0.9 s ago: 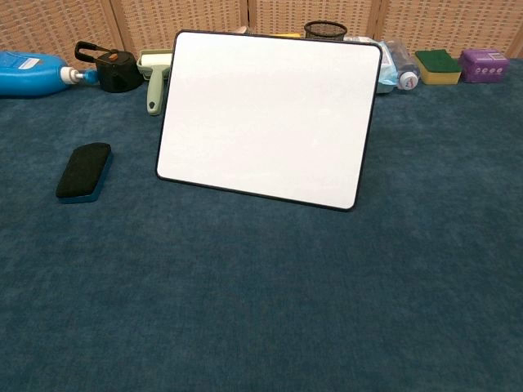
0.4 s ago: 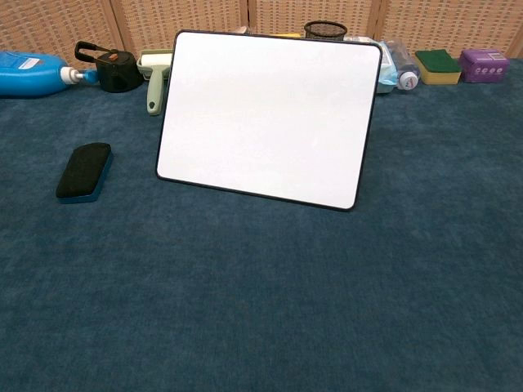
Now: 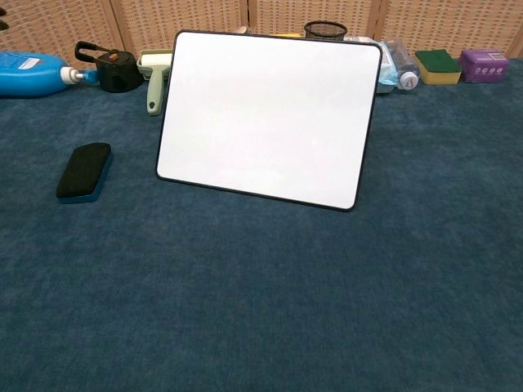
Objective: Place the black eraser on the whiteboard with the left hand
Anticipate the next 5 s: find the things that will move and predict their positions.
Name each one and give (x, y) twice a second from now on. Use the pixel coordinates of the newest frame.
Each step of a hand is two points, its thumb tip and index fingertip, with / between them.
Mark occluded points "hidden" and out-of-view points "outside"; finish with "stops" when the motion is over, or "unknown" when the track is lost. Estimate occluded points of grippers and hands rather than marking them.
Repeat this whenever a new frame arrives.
black eraser with blue base: (85, 172) (85, 172) (85, 172) (81, 174) (77, 176) (76, 154) (126, 96) (202, 79) (240, 82) (256, 92) (259, 95)
silver and black robot hand: outside (27, 160)/(109, 113) (38, 173)/(121, 135) (48, 184)/(118, 160) (54, 188)/(102, 172) (53, 168)/(101, 148) (103, 112)/(151, 83) (179, 95)/(227, 77) (215, 97)/(264, 85) (230, 100)/(297, 87) (234, 97)/(329, 76)

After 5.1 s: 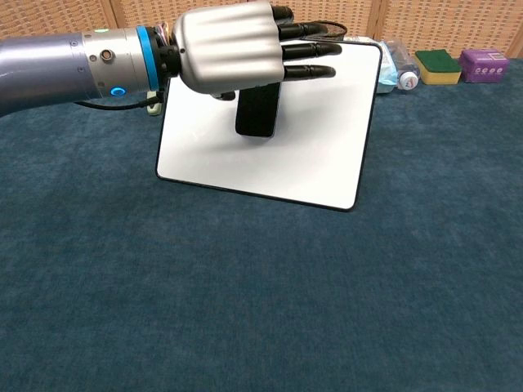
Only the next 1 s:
silver and black robot hand: (234, 96)/(335, 73) (171, 74)/(237, 0) outside

